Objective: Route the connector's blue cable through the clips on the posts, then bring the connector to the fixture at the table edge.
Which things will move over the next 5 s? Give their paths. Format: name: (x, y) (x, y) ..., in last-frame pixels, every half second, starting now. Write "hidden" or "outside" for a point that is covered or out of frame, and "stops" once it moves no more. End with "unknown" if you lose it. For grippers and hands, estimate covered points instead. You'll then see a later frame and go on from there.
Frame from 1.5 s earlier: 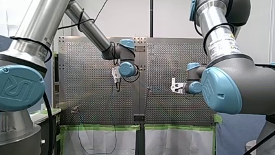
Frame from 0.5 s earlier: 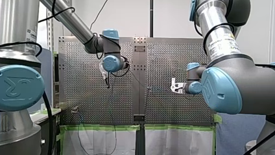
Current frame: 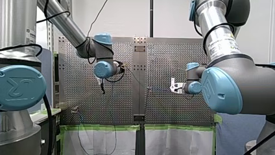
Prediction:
thin blue cable: (113, 102) (113, 100) (113, 99) (115, 96) (115, 93) stops
robot's left gripper: (121, 68) (117, 76) (111, 86) stops
robot's right gripper: (180, 88) (181, 88) (185, 73) (190, 59) (199, 50) (205, 57) (204, 63) (205, 61) (207, 64) (208, 66) (204, 66)

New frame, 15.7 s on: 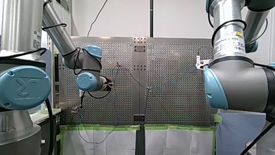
robot's right gripper: (204, 65) (205, 65) (206, 65) (207, 65) (209, 65) (213, 66) (217, 69) (214, 63) (207, 63) (194, 66) (184, 72)

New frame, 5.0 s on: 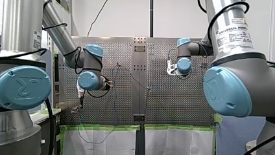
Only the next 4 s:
robot's right gripper: (184, 72) (175, 79) (168, 80) (159, 80) (153, 79) stops

